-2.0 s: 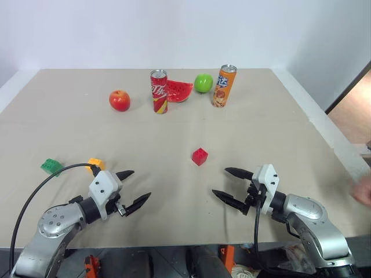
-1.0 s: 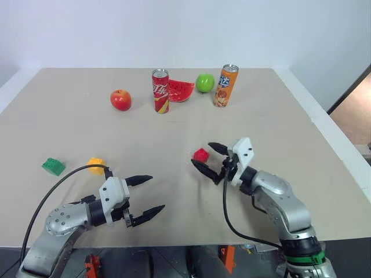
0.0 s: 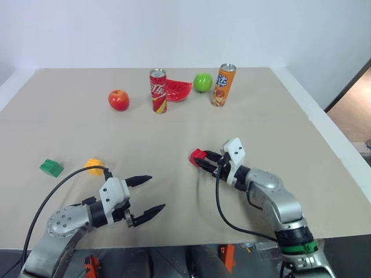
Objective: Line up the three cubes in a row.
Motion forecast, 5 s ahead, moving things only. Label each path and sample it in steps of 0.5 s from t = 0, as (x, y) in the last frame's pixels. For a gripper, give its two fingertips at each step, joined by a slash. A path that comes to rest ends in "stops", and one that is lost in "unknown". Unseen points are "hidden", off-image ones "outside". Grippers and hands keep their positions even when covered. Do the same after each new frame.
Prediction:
red cube block: (198, 158) (188, 170) (188, 173) stops
green cube block: (52, 167) (52, 167) (52, 167) (52, 167) (52, 167) (52, 167) (50, 167) (46, 174) (91, 140) (153, 164) (160, 174)
left gripper: (152, 177)/(166, 204) (145, 175)/(160, 200) (143, 175)/(159, 199) (94, 162)/(121, 173) (39, 168)/(68, 173) (28, 159)/(56, 167) (40, 161)/(62, 166) (39, 170)/(60, 172) (91, 133)/(105, 145) (155, 157)/(162, 171) (162, 167)/(168, 181)
right gripper: (203, 151)/(194, 158) (189, 161)/(188, 173) (185, 162)/(188, 181) (180, 135)/(181, 161) (167, 133)/(165, 161) (167, 132)/(163, 160) (174, 131)/(168, 159) (176, 130)/(171, 159) (187, 137)/(185, 167) (197, 138)/(195, 166) (199, 142)/(196, 170)

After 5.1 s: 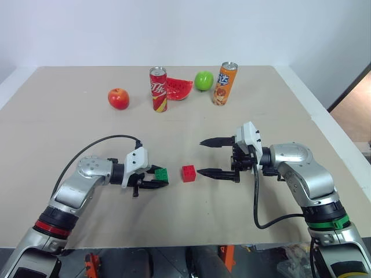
yellow cube block: hidden hidden hidden hidden hidden (94, 165) (94, 164) (106, 165) (121, 166) (123, 169) (126, 171)
left gripper: (163, 169)/(169, 184) (165, 172)/(170, 187) (166, 171)/(170, 186) (161, 166)/(165, 186) (144, 147)/(152, 172) (108, 147)/(127, 159) (85, 162)/(109, 162) (97, 163)/(118, 162) (112, 164)/(130, 163) (114, 166)/(136, 166) (115, 167)/(141, 170)

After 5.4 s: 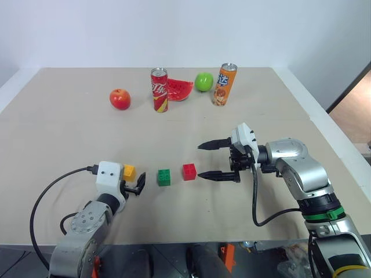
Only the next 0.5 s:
left gripper: (116, 169)/(145, 172) (108, 152)/(130, 169)

